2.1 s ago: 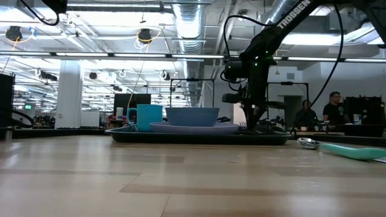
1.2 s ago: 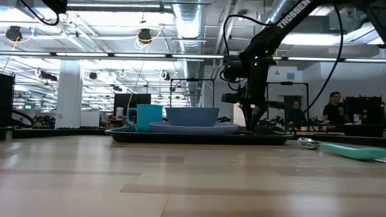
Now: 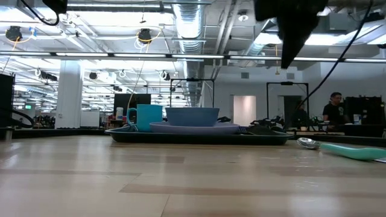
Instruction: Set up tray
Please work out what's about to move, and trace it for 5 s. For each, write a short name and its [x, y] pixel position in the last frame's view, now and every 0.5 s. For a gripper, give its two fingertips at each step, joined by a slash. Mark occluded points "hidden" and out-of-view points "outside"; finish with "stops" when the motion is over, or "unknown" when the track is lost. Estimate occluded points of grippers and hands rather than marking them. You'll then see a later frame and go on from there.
robot's right gripper: [284, 68]/[284, 69] [307, 83]/[307, 84] [353, 105]/[353, 105] [352, 101]/[352, 102] [315, 111]/[318, 114] [310, 124]/[314, 126] [314, 140]/[317, 141] [311, 138]/[314, 139] [305, 135]/[311, 138] [301, 136]/[308, 140] [301, 150]/[308, 152]

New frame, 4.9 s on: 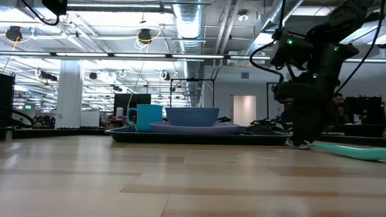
spoon with mint-green handle: [340, 149] [339, 136] [335, 136] [308, 127] [281, 118] [257, 113] [249, 121] [245, 125] [244, 126] stops
robot's right gripper: [302, 151]/[309, 153] [299, 148]/[302, 149] [294, 146]/[294, 146] [278, 131]/[278, 131] [257, 109]/[257, 109] [249, 113]/[249, 113] [237, 115]/[237, 115] [237, 120]/[237, 120] stops

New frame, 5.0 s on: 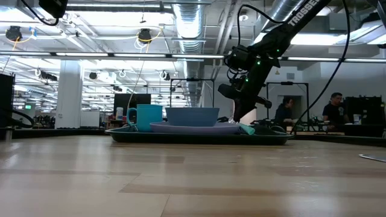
spoon with mint-green handle: [242, 127] [243, 129] [244, 130] [244, 130] [244, 130] [247, 131] stops
robot's right gripper: [235, 121]/[235, 121] [236, 124]/[236, 124] [235, 129]/[235, 129] [235, 129]/[235, 129] [235, 129]/[235, 129] [234, 130]/[237, 130] [233, 126]/[236, 126] [249, 128]/[252, 128] [284, 93]/[288, 93] [345, 82]/[352, 85] outside

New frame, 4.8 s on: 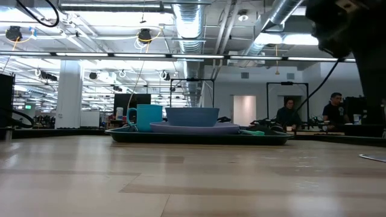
table knife with pale handle: [381, 160] [381, 160] [381, 160] [381, 160] [380, 161] [378, 162] [377, 161] [373, 138] [356, 102] [305, 106] [273, 116]
robot's right gripper: [372, 102]/outside outside outside outside outside outside outside outside [368, 98]/[368, 98] [292, 108]/[292, 108] [266, 110]/[267, 110]

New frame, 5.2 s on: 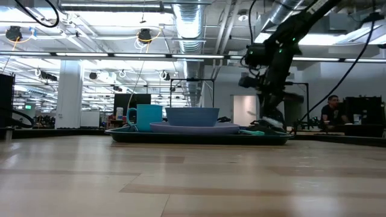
table knife with pale handle: [267, 119] [267, 130] stops
robot's left gripper: outside outside outside outside outside [86, 37]/[77, 28] [87, 51]/[78, 44] [88, 50]/[79, 42] [90, 63]/[84, 58] stops
robot's right gripper: [262, 118]/[263, 118] [263, 130]/[263, 130] [260, 129]/[266, 131] [243, 91]/[249, 95] [274, 53]/[277, 57] [273, 40]/[270, 44] outside/[311, 6] [333, 54]/[322, 62] [321, 79]/[314, 83] stops

